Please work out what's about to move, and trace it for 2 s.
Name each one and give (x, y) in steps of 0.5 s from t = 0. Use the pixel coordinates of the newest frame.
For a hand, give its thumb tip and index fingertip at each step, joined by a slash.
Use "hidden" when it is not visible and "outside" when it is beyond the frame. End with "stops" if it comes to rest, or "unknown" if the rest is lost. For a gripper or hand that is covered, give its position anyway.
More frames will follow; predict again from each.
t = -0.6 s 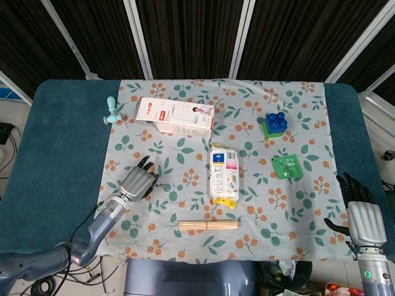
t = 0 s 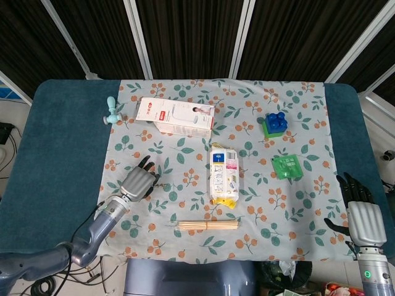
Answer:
small metal drill bit: (157, 186) (158, 186) (162, 182) (172, 172) (181, 165)
left robot hand: (152, 187)/(154, 184) (153, 187)/(155, 184) (157, 183)/(158, 180) (167, 173)/(169, 169) (175, 166)/(177, 163)

